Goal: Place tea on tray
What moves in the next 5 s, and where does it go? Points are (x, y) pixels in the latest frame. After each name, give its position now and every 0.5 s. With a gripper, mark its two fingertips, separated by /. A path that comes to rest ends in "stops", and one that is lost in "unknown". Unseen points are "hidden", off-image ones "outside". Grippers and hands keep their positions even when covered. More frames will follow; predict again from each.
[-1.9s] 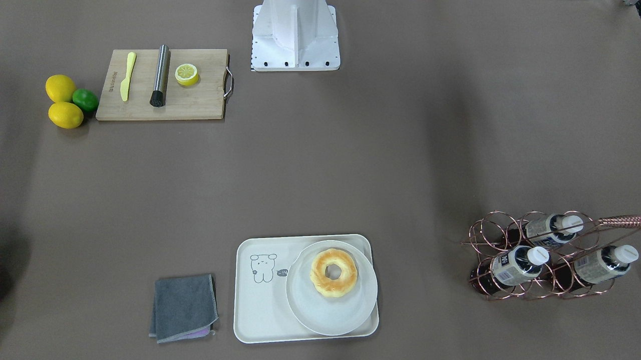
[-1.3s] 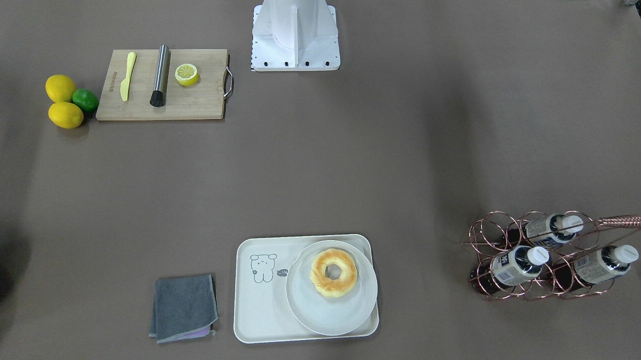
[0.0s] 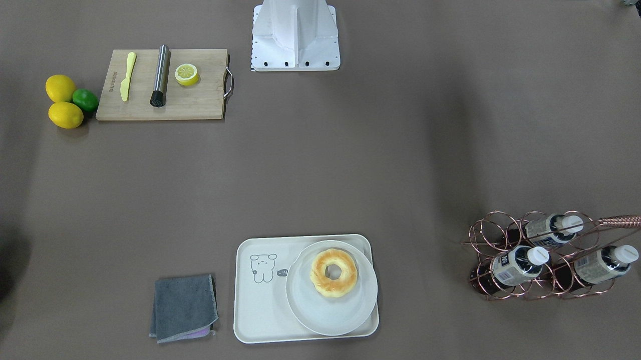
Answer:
robot's left gripper: outside outside outside outside outside outside outside/(598, 126) (610, 156)/(566, 152) (576, 177)/(532, 175) (587, 196)/(539, 193) (594, 204)/(546, 201)

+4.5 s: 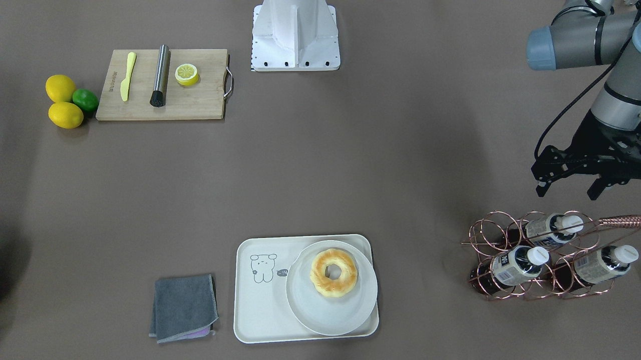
tea bottle with white cap: (537, 231) (537, 231) (537, 231) (537, 231) (537, 231) (537, 231) (539, 231) (542, 232) (553, 225) (570, 213) (559, 190)
robot's left gripper: (588, 196)/(540, 193) (594, 204)/(546, 201) (594, 220)/(553, 217) (584, 227)/(557, 226) (584, 228)/(557, 227) (585, 228)/(558, 226) (582, 228)/(559, 227) (582, 230)/(565, 229) (598, 226)/(581, 225) (619, 206)/(600, 206) outside/(637, 178)

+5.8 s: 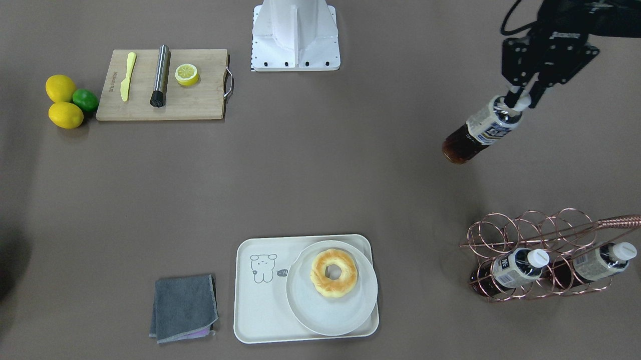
tea bottle with white cap: (483, 130) (424, 121) (378, 123) (338, 129) (299, 136) (298, 138) stops
robot's left gripper: (527, 106)/(509, 106) (441, 93)/(424, 94) (366, 103)/(349, 104) (322, 106)/(307, 108) (308, 113)/(293, 115) (313, 119)/(293, 121) (324, 106)/(282, 109) (375, 110)/(331, 110) (450, 143)/(407, 146) (525, 161)/(483, 167) (635, 147)/(590, 148)
robot's right gripper: outside outside outside outside outside outside outside outside (47, 155)/outside (146, 156)/(98, 161) (214, 138)/(168, 142)

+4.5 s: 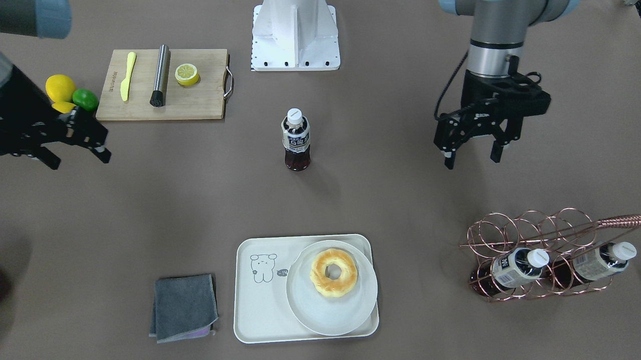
tea bottle with white cap: (296, 142) (296, 142) (296, 142) (296, 142) (296, 142) (296, 142) (296, 142) (296, 142) (295, 141) (283, 165) (267, 197)
robot's left gripper: (527, 161)/(485, 167) (636, 147)/(592, 148) outside outside outside outside stops
robot's right gripper: (148, 156)/(100, 161) (216, 138)/(169, 142) (269, 120)/(224, 123) (309, 102)/(266, 102) (314, 107)/(273, 106) (311, 115)/(275, 115) (306, 118)/(278, 117) (305, 118)/(279, 118) (299, 119)/(284, 119) (294, 122)/(279, 121) (275, 136)/(258, 135)

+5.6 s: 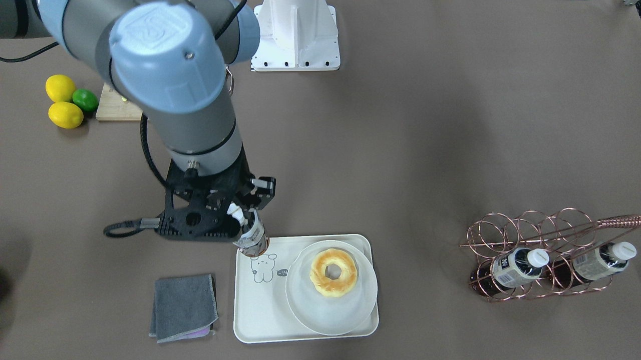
tea bottle with white cap: (249, 233) (249, 260) (249, 288) (252, 289) (254, 286) stops
robot's right gripper: (247, 209)/(228, 208) (234, 265)/(215, 264) (241, 278)/(223, 278) (254, 272)/(236, 273) (257, 273)/(232, 274) (272, 264)/(218, 267) (252, 196)/(193, 197) (84, 188)/(22, 191) outside outside outside

